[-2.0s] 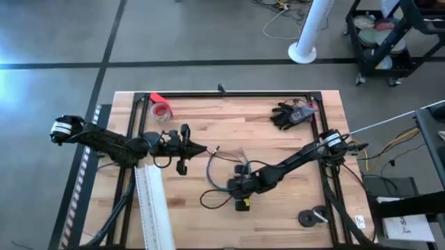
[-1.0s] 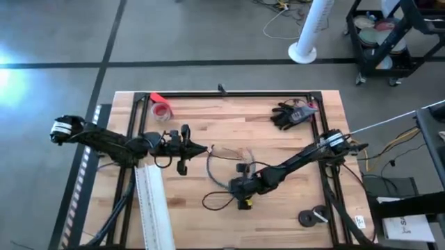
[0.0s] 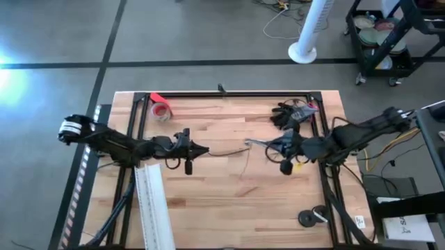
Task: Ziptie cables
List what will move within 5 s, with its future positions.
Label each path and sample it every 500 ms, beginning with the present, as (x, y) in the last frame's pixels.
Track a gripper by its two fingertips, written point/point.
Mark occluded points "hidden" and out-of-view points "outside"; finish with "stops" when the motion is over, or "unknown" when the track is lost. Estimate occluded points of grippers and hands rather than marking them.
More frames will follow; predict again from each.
grey cable bundle: (268, 146) (250, 158) (249, 160) (246, 150) (243, 146) (241, 147) stops
left gripper: (209, 148)/(209, 150) (213, 153)/(213, 155) (214, 153)/(214, 155) (214, 153)/(214, 155) (214, 153)/(214, 155) (214, 153)/(214, 156) stops
right gripper: (266, 142)/(266, 145) (250, 158)/(250, 161) (246, 169)/(246, 172) (238, 157)/(239, 160) (231, 151)/(233, 154) (225, 150)/(227, 152) (227, 149)/(234, 154) (232, 144)/(239, 152) (232, 150)/(237, 154) (233, 151)/(236, 154) (239, 150)/(241, 152)

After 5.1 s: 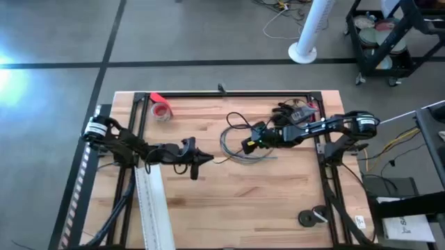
black zip tie: (232, 156) (236, 156) (240, 154) stops
left gripper: (214, 156)/(214, 158) (220, 160)/(220, 162) (225, 163)/(225, 165) (225, 163)/(225, 165) (225, 163)/(225, 165) (225, 163)/(225, 165) (225, 163)/(225, 165) (225, 164)/(225, 166) (224, 166)/(224, 168) (227, 164)/(227, 166) (228, 164)/(228, 166)
right gripper: (240, 150)/(242, 152) (242, 150)/(244, 153) (245, 148)/(247, 150) (247, 147)/(249, 149) stops

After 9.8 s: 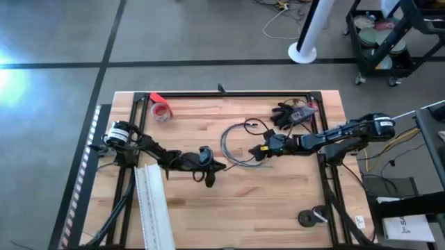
right gripper: (248, 150)/(250, 152) (245, 153)/(246, 156) (245, 149)/(247, 151) (247, 149)/(248, 151) (241, 151)/(240, 153) (245, 156)/(243, 158) (242, 153)/(240, 155) stops

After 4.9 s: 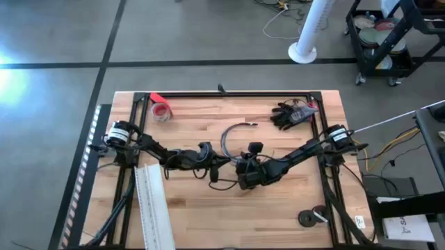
black zip tie: (238, 160) (237, 160) (237, 160) (236, 160) (235, 160) (234, 161) (235, 164) (236, 170) (236, 175) stops
left gripper: (232, 158)/(232, 160) (232, 158)/(232, 160) (231, 158)/(231, 160) (231, 158)/(231, 160) (230, 158)/(230, 160) (230, 159)/(230, 161) (229, 161)/(229, 163) (232, 168)/(232, 170) (235, 175)/(235, 177) stops
right gripper: (243, 151)/(241, 153) (243, 150)/(241, 151) (243, 150)/(241, 151) (239, 151)/(237, 153) (236, 153)/(234, 154) (233, 155)/(231, 156) (233, 160)/(231, 162) (234, 168)/(233, 171) (234, 172)/(233, 175) stops

